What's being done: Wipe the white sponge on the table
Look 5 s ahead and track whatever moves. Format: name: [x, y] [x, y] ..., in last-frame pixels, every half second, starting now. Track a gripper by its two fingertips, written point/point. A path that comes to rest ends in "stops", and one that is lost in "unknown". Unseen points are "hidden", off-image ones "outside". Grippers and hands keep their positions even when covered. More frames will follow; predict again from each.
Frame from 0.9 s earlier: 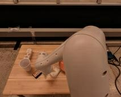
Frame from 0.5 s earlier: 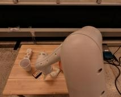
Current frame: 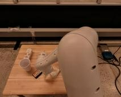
white sponge: [55, 73] [55, 73] [55, 73] [55, 74] [54, 75] [52, 76] [51, 77] [51, 76] [51, 75] [51, 75] [49, 76]
robot's right gripper: [45, 78]/[55, 70] [47, 77]/[54, 72] [50, 75]/[51, 74] [51, 75]/[52, 74] [49, 75]/[50, 75] [43, 79]/[44, 78] [46, 79]/[47, 78] [50, 76]/[50, 75] [47, 74]/[48, 74] [43, 76]/[43, 76] [44, 79]/[45, 78]

